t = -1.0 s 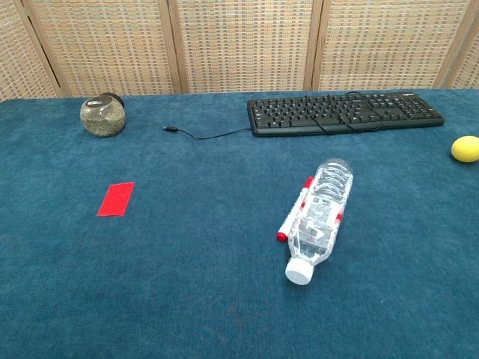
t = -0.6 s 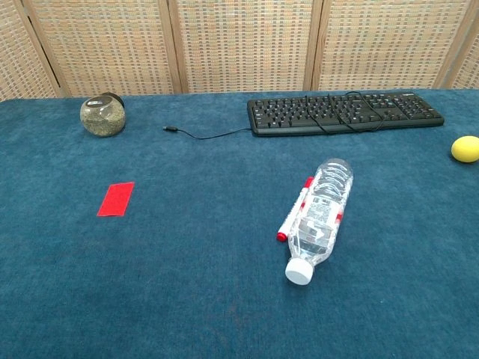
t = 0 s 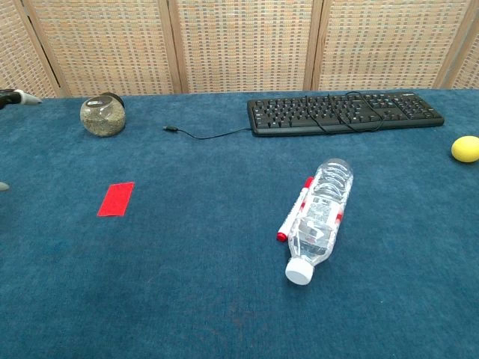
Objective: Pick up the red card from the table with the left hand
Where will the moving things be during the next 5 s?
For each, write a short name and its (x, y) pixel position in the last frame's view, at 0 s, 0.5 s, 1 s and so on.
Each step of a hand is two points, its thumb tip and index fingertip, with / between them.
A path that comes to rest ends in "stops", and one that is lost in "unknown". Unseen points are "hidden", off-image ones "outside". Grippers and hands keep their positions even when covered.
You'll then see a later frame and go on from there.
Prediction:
red card: (116, 199) (116, 199) (116, 199) (116, 199) (116, 199) (116, 194) (112, 189) (116, 199) stops
left hand: (8, 187)/(40, 102) (79, 197)/(107, 142) (88, 212)/(109, 174) (105, 215)/(123, 179) (116, 216)/(130, 181) (118, 201)/(127, 166) (104, 185)/(117, 150) (100, 212)/(114, 180) (105, 217)/(116, 187) (111, 217)/(120, 188) (114, 215)/(123, 189)

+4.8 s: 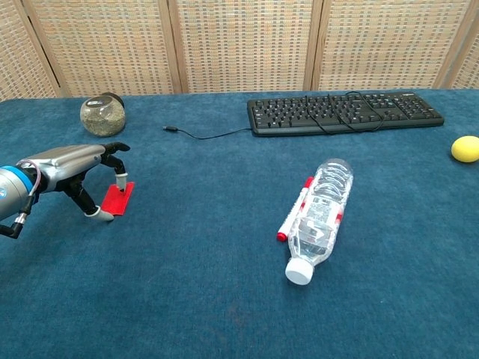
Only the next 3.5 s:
red card: (116, 199) (117, 195) (119, 194) (119, 193) (119, 192) (118, 191) (116, 149) (137, 115)
left hand: (113, 218)/(122, 191) (117, 210)/(124, 187) (118, 201)/(121, 188) (116, 200)/(117, 191) (116, 200)/(115, 195) (115, 194)/(113, 189) (104, 142)/(104, 136) (117, 108)/(118, 100)

